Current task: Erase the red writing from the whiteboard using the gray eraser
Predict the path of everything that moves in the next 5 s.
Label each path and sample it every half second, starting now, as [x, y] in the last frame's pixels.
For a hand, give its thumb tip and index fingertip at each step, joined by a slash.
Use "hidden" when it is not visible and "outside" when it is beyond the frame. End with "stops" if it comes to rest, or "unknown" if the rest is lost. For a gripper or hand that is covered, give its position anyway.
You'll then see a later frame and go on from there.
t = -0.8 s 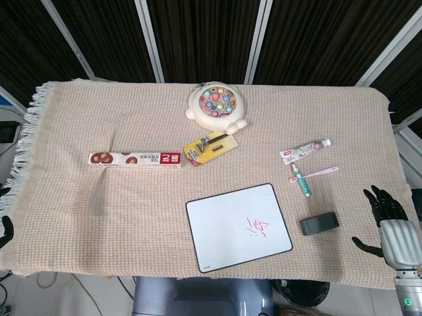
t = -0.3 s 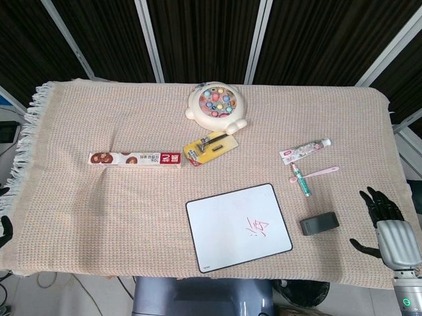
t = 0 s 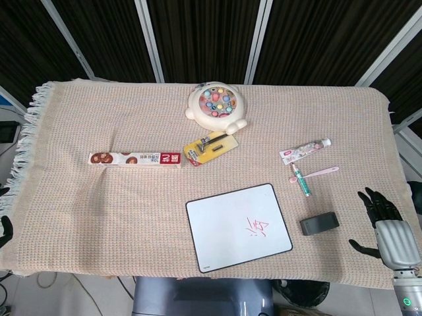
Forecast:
gray eraser: [320, 224] [320, 224] [320, 224] [320, 224] [320, 224] [319, 224] [318, 223] [314, 221] [291, 214] [260, 213] [247, 217]
right robot hand: [349, 241]/[359, 192] [343, 249]/[340, 201] [334, 245]/[323, 202] [330, 243]/[320, 208] [326, 237]/[316, 210] [322, 232]/[313, 211] [320, 232]/[313, 213] [316, 229]/[310, 211] [293, 222]/[286, 204] [263, 221]/[255, 203] [250, 224]/[241, 207]

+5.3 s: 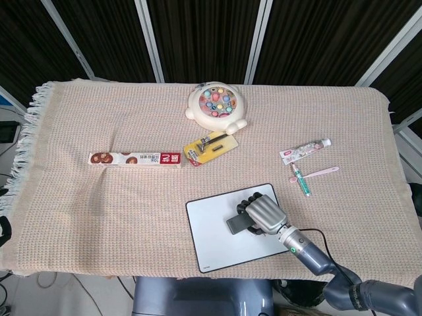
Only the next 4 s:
gray eraser: [245, 221] [256, 234] [263, 235] [262, 219] [268, 227] [297, 223] [325, 212] [331, 212] [330, 214]
right robot hand: [248, 228]/[238, 211] [260, 242]/[249, 224] [267, 242]/[257, 225] [263, 226]/[255, 209] [270, 235]/[262, 217] [299, 231]/[292, 212] [325, 221]/[321, 202] [332, 221]/[326, 191] [332, 223]/[324, 178]

